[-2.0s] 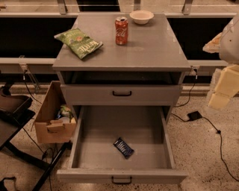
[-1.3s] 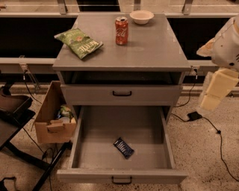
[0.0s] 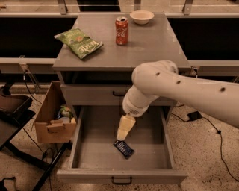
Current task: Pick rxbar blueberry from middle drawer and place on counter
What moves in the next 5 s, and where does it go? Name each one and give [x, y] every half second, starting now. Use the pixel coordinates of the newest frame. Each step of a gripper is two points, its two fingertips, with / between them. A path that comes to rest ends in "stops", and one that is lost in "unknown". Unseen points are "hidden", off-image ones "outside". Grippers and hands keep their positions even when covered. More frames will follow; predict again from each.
robot gripper: [120, 140]/[128, 103] [116, 147]/[123, 113] [117, 148]/[126, 119] [120, 149]/[129, 126] [123, 150]/[132, 129] [120, 156]/[132, 135] [115, 160]/[130, 140] [112, 160]/[128, 143] [114, 158]/[127, 144] [119, 154]/[126, 146] [118, 155]/[123, 149]

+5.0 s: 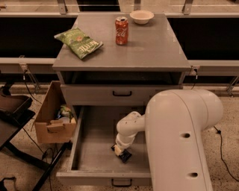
dark blue RXBAR snack bar: [121, 152] [120, 150] [122, 144] [136, 127] [149, 106] [155, 80] [150, 46] [140, 47] [129, 48] [123, 48] [123, 49]
robot gripper: [118, 155]/[123, 149] [116, 153]/[122, 147] [119, 148]/[125, 142] [133, 131]/[138, 125] [146, 110]/[150, 103] [150, 83]/[156, 77] [145, 49]/[152, 43] [135, 50]/[142, 44] [125, 50]/[133, 45] [118, 51]/[127, 46] [118, 52]/[128, 46]

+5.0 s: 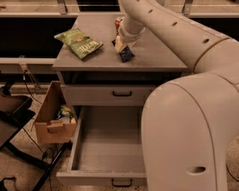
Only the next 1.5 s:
dark blue RXBAR snack bar: [123, 49] [122, 52] stops
robot gripper: [118, 52]/[128, 46] [114, 53]/[132, 46] [114, 49]/[140, 39] [115, 42]/[150, 28]

